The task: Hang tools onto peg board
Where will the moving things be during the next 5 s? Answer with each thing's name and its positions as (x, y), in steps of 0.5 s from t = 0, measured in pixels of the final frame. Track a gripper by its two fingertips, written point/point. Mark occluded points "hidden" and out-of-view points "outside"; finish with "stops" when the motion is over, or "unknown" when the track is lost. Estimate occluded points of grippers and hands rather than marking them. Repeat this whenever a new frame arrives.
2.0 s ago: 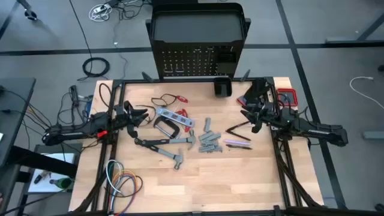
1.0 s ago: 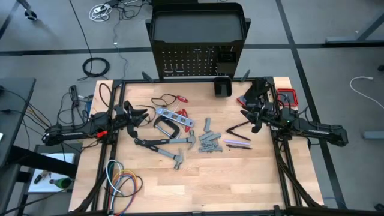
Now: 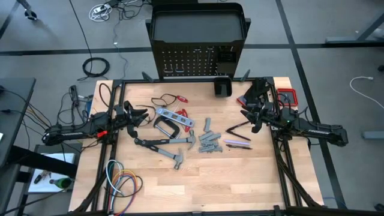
robot's left gripper: (148, 111)/(149, 115) (148, 111)/(149, 115) (148, 111)/(149, 115) (148, 111)/(149, 115) (148, 111)/(149, 115) (143, 105)/(145, 109) (138, 102)/(140, 106) (142, 99)/(144, 102) (160, 107)/(161, 111) (173, 126)/(174, 130) (176, 136)/(178, 143)
robot's right gripper: (240, 111)/(242, 106) (240, 111)/(242, 106) (240, 111)/(242, 106) (240, 111)/(242, 106) (240, 111)/(242, 106) (241, 110)/(242, 105) (243, 109)/(243, 106) (237, 110)/(237, 107) (224, 112)/(225, 108) (217, 116)/(219, 112) (221, 114)/(222, 110)

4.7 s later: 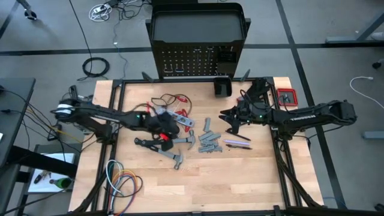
grey claw hammer with black grip: (171, 141) (169, 141) (169, 139) (171, 134) (178, 127) (185, 119) (190, 118) (192, 121) (189, 119) (193, 116) (198, 107)
silver spirit level: (176, 117) (176, 117) (179, 114) (182, 113) stops
black-framed safety glasses: (164, 100) (164, 100) (167, 97) (169, 94) stops
red-handled screwdriver: (184, 114) (184, 114) (189, 112) (192, 111) (192, 111) (192, 111) (192, 111) (192, 111) (192, 111) (192, 111) hidden
robot's left gripper: (177, 133)/(178, 138) (171, 136)/(172, 145) (168, 138)/(168, 141) (172, 133)/(172, 136) (178, 126)/(178, 129) (184, 116)/(185, 118) (186, 112)/(188, 114) (192, 117)/(193, 120) (191, 115)/(192, 117) (193, 111)/(194, 114) (197, 105)/(199, 107)
robot's right gripper: (219, 116)/(220, 112) (220, 115)/(221, 110) (219, 116)/(220, 112) (220, 116)/(221, 112) (223, 113)/(225, 109) (217, 119)/(218, 116) (216, 112)/(219, 109) (207, 115)/(209, 111) (205, 118)/(206, 113) (206, 113)/(209, 108) (211, 108)/(214, 104)

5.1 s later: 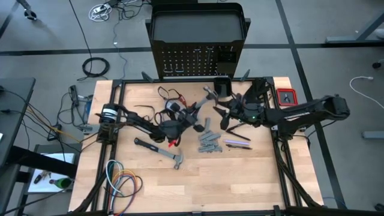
grey claw hammer with black grip: (199, 105) (200, 94) (202, 84) (203, 75) (202, 71) stops
robot's left gripper: (197, 103)/(199, 105) (201, 94)/(204, 96) (203, 84)/(206, 85) (203, 78)/(206, 78) (203, 75)/(205, 76) (202, 74)/(204, 74) (202, 74)/(206, 74) (202, 76)/(211, 79) (210, 95)/(216, 101) (194, 117)/(195, 126) (163, 140)/(163, 149)
robot's right gripper: (214, 107)/(217, 102) (219, 106)/(222, 101) (223, 104)/(226, 100) (223, 104)/(227, 99) (223, 104)/(227, 99) (223, 104)/(227, 99) (223, 104)/(227, 99) (223, 104)/(227, 99) (224, 108)/(227, 104) (224, 110)/(227, 105) (223, 112)/(226, 107)

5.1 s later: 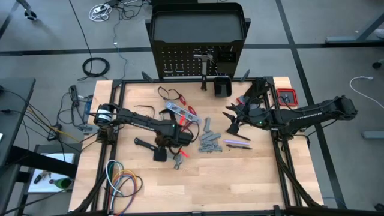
grey claw hammer with black grip: (161, 152) (161, 152) (163, 150) (171, 138) (180, 119) (184, 98) (184, 96) (184, 96) (184, 97) stops
silver spirit level: (182, 113) (182, 113) (182, 113) (182, 113) (183, 112) (182, 110) (181, 109) (179, 109) (176, 111) (173, 113) (172, 115)
black C-clamp: (169, 123) (169, 123) (169, 123) (169, 123) (169, 123) (169, 123) (170, 123) (170, 123) (164, 124) (150, 126) (138, 127)
black-framed safety glasses: (169, 94) (169, 94) (169, 94) (169, 94) (170, 92) (171, 87) (171, 84) stops
brown-framed safety glasses: (144, 116) (144, 116) (144, 116) (144, 116) (144, 116) (144, 116) (144, 116) (144, 116) (142, 117) (136, 117) (130, 117)
robot's left gripper: (159, 142)/(158, 151) (160, 145)/(158, 154) (163, 144)/(163, 147) (171, 131)/(172, 133) (178, 122)/(179, 124) (190, 112)/(190, 112) (189, 98)/(191, 100) (181, 109)/(185, 113) (170, 112)/(177, 119) (163, 118)/(169, 125) (164, 114)/(174, 120)
robot's right gripper: (223, 113)/(226, 107) (223, 113)/(226, 108) (223, 113)/(226, 108) (228, 107)/(231, 102) (229, 105)/(233, 100) (231, 103)/(235, 98) (229, 107)/(233, 102) (229, 109)/(232, 104) stops

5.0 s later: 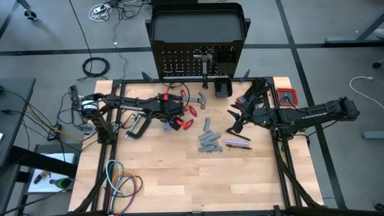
silver spirit level: (172, 115) (172, 117) (167, 130) (180, 97) (193, 65) (180, 38) (166, 10) (172, 10) (176, 20) (175, 25) (175, 25)
red-handled screwdriver: (188, 124) (188, 124) (199, 128) stops
red-handled screwdriver: (182, 111) (182, 111) (188, 121) (189, 123) stops
robot's left gripper: (164, 114)/(174, 120) (164, 117)/(170, 123) (163, 129)/(165, 134) (174, 111)/(177, 117) (182, 70)/(186, 76) (180, 34)/(185, 39) (160, 11)/(167, 13) (162, 18)/(171, 22) (162, 18)/(174, 27) (173, 70)/(177, 81) (155, 109)/(159, 116)

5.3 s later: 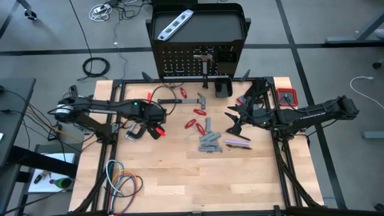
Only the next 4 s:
black C-clamp: (138, 127) (138, 127) (141, 126) (158, 123) (175, 120) (179, 119) (180, 118) (183, 115) (188, 110)
robot's left gripper: (148, 122)/(154, 128) (143, 124)/(150, 128) (143, 126)/(150, 131) (151, 129)/(153, 130) (169, 120)/(169, 120) (171, 112)/(173, 115) (172, 118)/(175, 121) (174, 121)/(174, 122) (183, 107)/(183, 108)

